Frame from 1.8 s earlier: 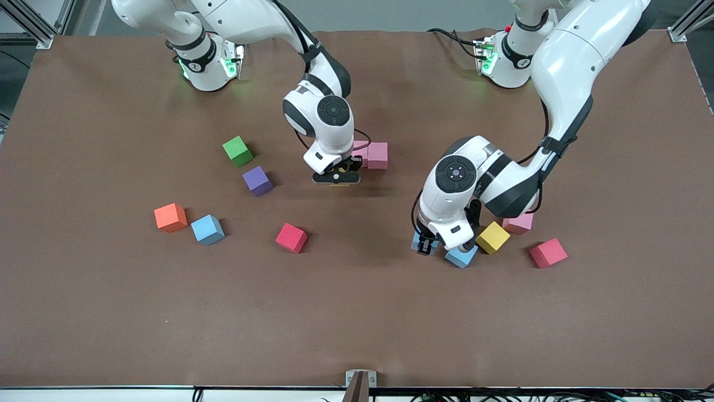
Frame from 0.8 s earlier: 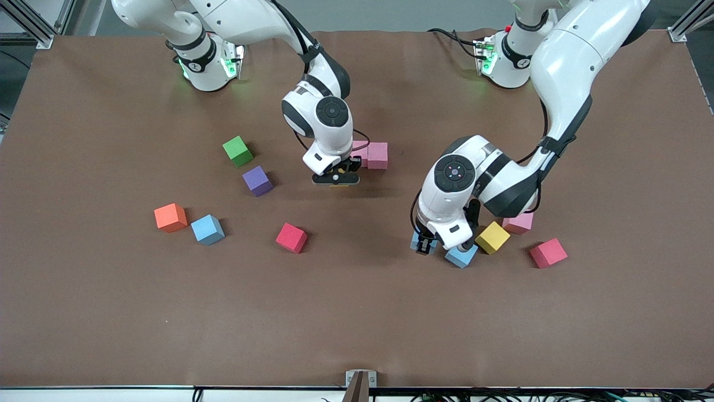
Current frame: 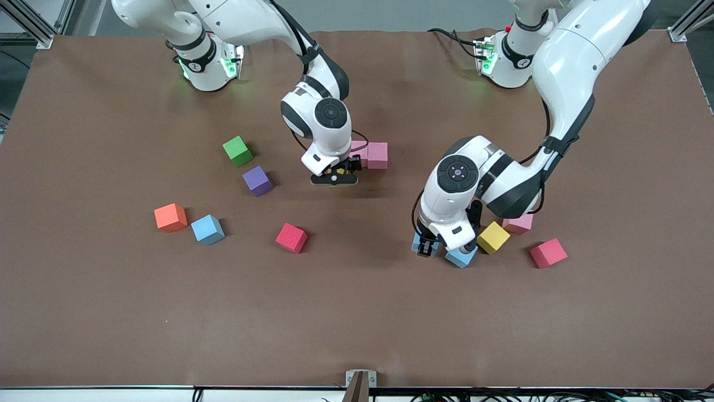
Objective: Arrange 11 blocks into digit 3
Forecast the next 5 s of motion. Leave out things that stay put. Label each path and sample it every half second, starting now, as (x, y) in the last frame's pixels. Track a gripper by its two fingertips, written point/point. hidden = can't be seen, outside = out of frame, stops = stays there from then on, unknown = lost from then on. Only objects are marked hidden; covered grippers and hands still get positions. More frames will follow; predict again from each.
robot's right gripper: (322, 173)/(350, 172) (322, 171)/(350, 171) (302, 166)/(333, 169) (236, 170)/(267, 183) (205, 179)/(229, 201) (225, 176)/(240, 200) (241, 171)/(254, 194) (245, 166)/(259, 188) (248, 167)/(261, 188) (250, 170)/(262, 190) (252, 175)/(260, 188)

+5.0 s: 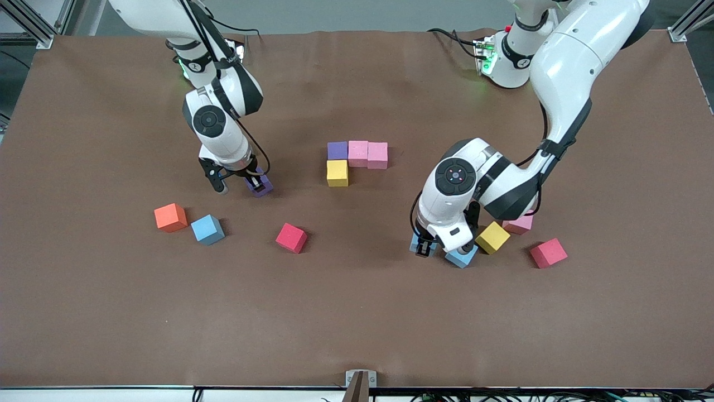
purple block: (259, 182) (270, 190) (293, 189) (322, 196) (335, 198) (336, 193) stops
light blue block: (424, 241) (424, 241) (424, 241) (424, 241) (423, 242) (422, 241) (416, 232) (413, 227) stops
robot's left gripper: (421, 249)/(425, 231) (421, 249)/(425, 231) (421, 249)/(425, 231) (420, 250)/(424, 232) (420, 250)/(423, 231) (422, 250)/(421, 231) (416, 241)/(414, 222) (412, 234)/(411, 216) stops
robot's right gripper: (252, 175)/(260, 188) (263, 184)/(272, 195) (283, 183)/(299, 189) (317, 194)/(333, 197) (326, 201)/(343, 202) (326, 196)/(342, 196) stops

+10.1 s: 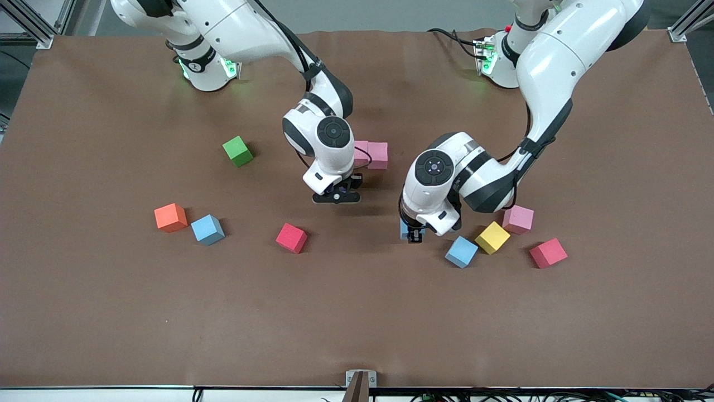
light blue block: (413, 227) (413, 227) (408, 223) (399, 215) (378, 196) (370, 192) (365, 191) stops
robot's left gripper: (412, 236)/(411, 217) (412, 236)/(411, 217) (410, 235)/(410, 216) (401, 225)/(401, 207) (376, 202)/(376, 184) (370, 198)/(369, 182) (366, 197)/(366, 180) (361, 198)/(361, 182) stops
robot's right gripper: (330, 191)/(346, 190) (324, 190)/(353, 190) (322, 190)/(352, 189) (297, 187)/(328, 195) (237, 203)/(266, 219) (206, 211)/(233, 231) (190, 214)/(216, 235) (176, 216)/(201, 238) (173, 209)/(199, 232) (172, 209)/(198, 232) (183, 208)/(209, 230)

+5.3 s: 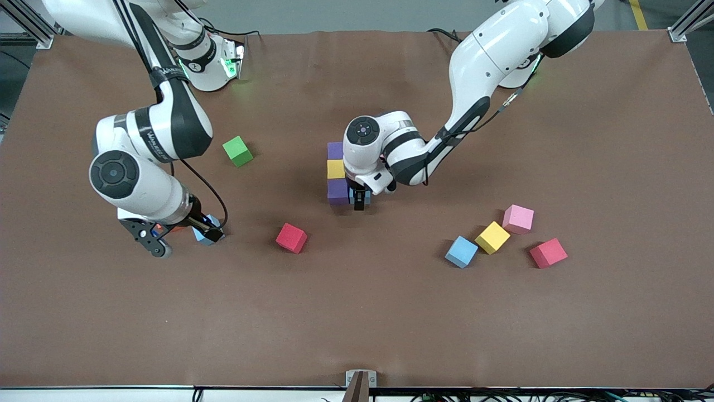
light blue block: (461, 252) (461, 252) (461, 252) (461, 252) (461, 252) (461, 252) (461, 252) (461, 252) (461, 251) (445, 238) (417, 212)
robot's left gripper: (359, 204)/(359, 180) (360, 206)/(360, 179) (382, 201)/(386, 173) (425, 234)/(438, 207) (453, 259)/(468, 233) (453, 266)/(469, 241) (458, 266)/(474, 241) (458, 262)/(475, 238) (460, 256)/(471, 241) (443, 244)/(447, 226) (416, 215)/(415, 197)
robot's right gripper: (192, 210)/(216, 233) (224, 212)/(247, 234) (255, 217)/(279, 236) (265, 223)/(290, 240) (276, 223)/(299, 240) (279, 224)/(302, 241) (280, 225)/(302, 240) (279, 226)/(302, 241) (274, 231)/(297, 246) (276, 234)/(298, 248) (281, 237)/(296, 246)

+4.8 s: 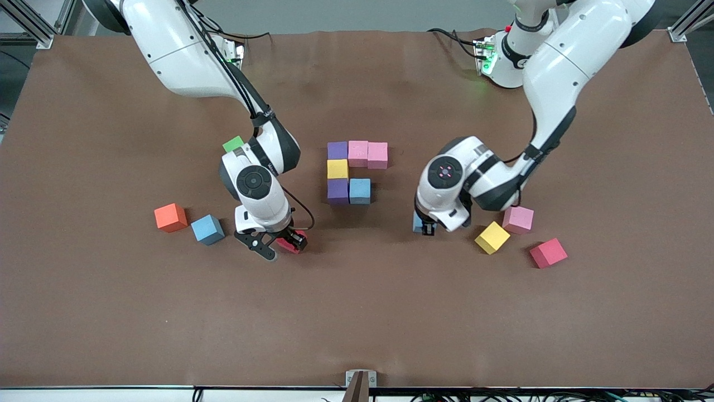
light blue block: (426, 222) (403, 198) (391, 192) (384, 193) stops
red block: (291, 238) (291, 238) (293, 238) (295, 237) (301, 235) (309, 233) (324, 223) (330, 217) (332, 214) stops
robot's left gripper: (426, 227)/(426, 209) (404, 204)/(403, 187) (391, 196)/(390, 180) (386, 201)/(385, 184) (382, 199)/(381, 182) (382, 199)/(381, 182) (382, 199)/(381, 183) (381, 200)/(381, 184) (382, 206)/(381, 181) (381, 209)/(380, 182) (400, 217)/(403, 189)
robot's right gripper: (278, 235)/(298, 247) (281, 237)/(296, 246) (281, 239)/(297, 244) (284, 237)/(301, 242) (291, 237)/(308, 241) (298, 234)/(316, 237) (315, 226)/(332, 227) (323, 221)/(340, 221) (325, 219)/(342, 218) stops

